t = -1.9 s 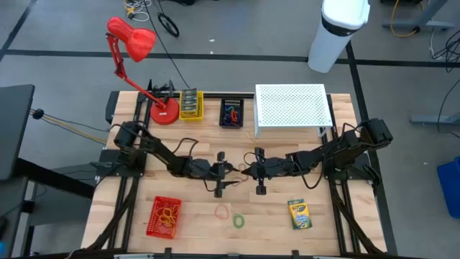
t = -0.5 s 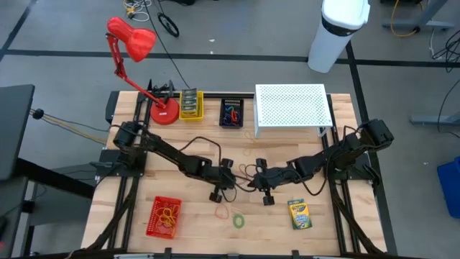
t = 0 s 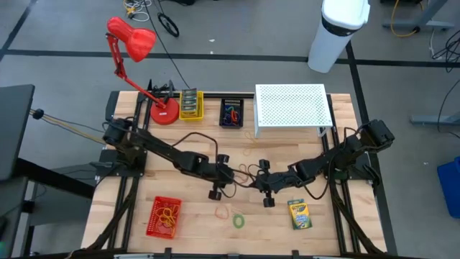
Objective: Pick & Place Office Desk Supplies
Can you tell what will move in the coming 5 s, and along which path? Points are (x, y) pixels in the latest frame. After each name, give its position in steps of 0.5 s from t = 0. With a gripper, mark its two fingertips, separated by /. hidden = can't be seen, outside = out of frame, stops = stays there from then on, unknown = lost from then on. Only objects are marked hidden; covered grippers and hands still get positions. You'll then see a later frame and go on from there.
red rubber band: (243, 173) (243, 173) (243, 173) (243, 173) (242, 173) (239, 174) (235, 176) hidden hidden hidden (167, 214)
robot's left gripper: (232, 179)/(231, 182) (236, 179)/(235, 184) (234, 181)/(233, 185) (234, 182)/(233, 186) (235, 183)/(233, 190) (230, 189)/(230, 190) (218, 186)/(218, 187) (180, 195)/(180, 196) (158, 212)/(158, 213) (159, 218)/(159, 218) (159, 212)/(160, 216)
robot's right gripper: (250, 186)/(250, 186) (250, 187)/(250, 186) (251, 187)/(251, 186) (264, 179)/(264, 178) stops

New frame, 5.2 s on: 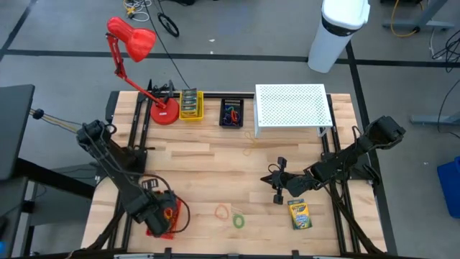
crayon box: (300, 214) (300, 214) (300, 214) (300, 214) (299, 214) (298, 214) (274, 199) (244, 179) (231, 174) (228, 175) (227, 177)
robot's left gripper: (158, 204)/(159, 211) (195, 211)/(194, 212) (220, 189)/(219, 189) (219, 190)/(219, 190) (219, 190)/(219, 190) (219, 190)/(219, 190) (221, 176)/(221, 177) (215, 164)/(215, 164) (219, 165)/(219, 172) (221, 166)/(221, 174) (222, 171)/(223, 174)
robot's right gripper: (261, 180)/(261, 179) (261, 180)/(261, 179) (280, 195)/(281, 191) (298, 208)/(298, 199) (295, 208)/(295, 201) (294, 206)/(294, 206) (276, 198)/(276, 198) (242, 172)/(242, 172) (227, 173)/(227, 173) (226, 175)/(226, 175) (225, 177)/(225, 177)

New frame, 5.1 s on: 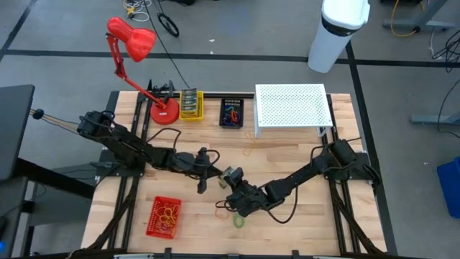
crayon box: (227, 177) (220, 157) (210, 135) (200, 112) (196, 109) (194, 111) (193, 111) (195, 110) (196, 116) (198, 131) (199, 143)
robot's left gripper: (222, 173)/(222, 174) (219, 158)/(219, 158) (198, 127)/(198, 127) (193, 106)/(193, 106) (194, 99)/(194, 99) (192, 99)/(192, 99) (196, 106)/(196, 106) (190, 105)/(190, 105) (187, 101)/(187, 101) (185, 103)/(187, 105) (188, 109)/(188, 110)
robot's right gripper: (225, 178)/(225, 177) (234, 176)/(235, 172) (232, 182)/(232, 181) stops

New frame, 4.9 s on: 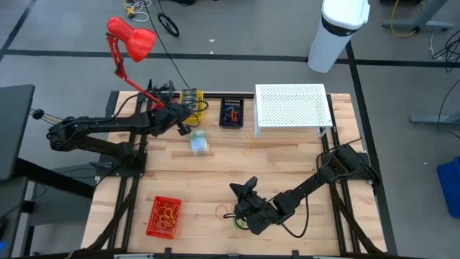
crayon box: (199, 142) (199, 145) (199, 145) (200, 140) (199, 136) (200, 135) (202, 134) (197, 127) (187, 113) (187, 108) (188, 101)
robot's left gripper: (186, 107)/(187, 108) (193, 135)/(195, 142) (197, 151)/(199, 163) (198, 145)/(199, 148) (196, 136)/(196, 136) (194, 138)/(195, 148) (195, 137)/(196, 139) (194, 132)/(194, 132) (182, 119)/(182, 119) (181, 115)/(181, 115) (180, 102)/(180, 102)

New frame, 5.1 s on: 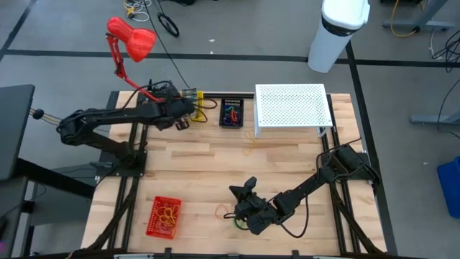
robot's left gripper: (181, 102)/(181, 103) (181, 99)/(181, 100) (180, 99)/(182, 101) (180, 99)/(180, 99) (178, 99)/(178, 99) (183, 103)/(183, 104) (182, 107)/(182, 107) (185, 109)/(185, 109) (186, 106)/(187, 110) (186, 112)/(188, 118) (204, 162)/(204, 162)
robot's right gripper: (230, 187)/(230, 186) (230, 187)/(230, 187) (230, 187)/(230, 187) (230, 187)/(230, 187) (230, 187)/(230, 187) (230, 187)/(230, 187) (230, 188)/(230, 188) (230, 188)/(230, 188) (229, 189)/(230, 188) (232, 186)/(232, 185) (237, 199)/(237, 198)

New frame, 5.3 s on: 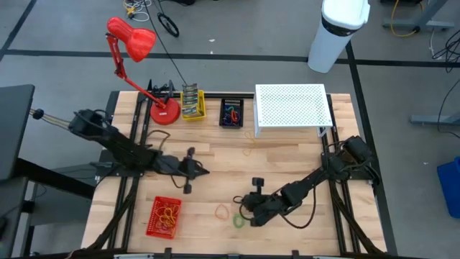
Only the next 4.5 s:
red rubber band: (222, 212) (222, 212) (222, 212) (220, 212) hidden hidden hidden hidden hidden (165, 216)
robot's left gripper: (209, 172)/(209, 173) (221, 197)/(219, 203) (223, 203)/(222, 210) (214, 206)/(214, 207) (186, 218)/(185, 219) (163, 216)/(163, 216) (164, 209)/(165, 216) (193, 204)/(193, 204) (215, 182)/(215, 182) (211, 171)/(211, 171)
robot's right gripper: (242, 200)/(242, 200) (250, 202)/(250, 202) (249, 201)/(249, 200) (249, 200)/(249, 199) (248, 198)/(249, 198) (248, 198)/(248, 197) (248, 198)/(248, 197) (248, 198)/(248, 197) (247, 203)/(247, 202) (244, 223)/(241, 216)

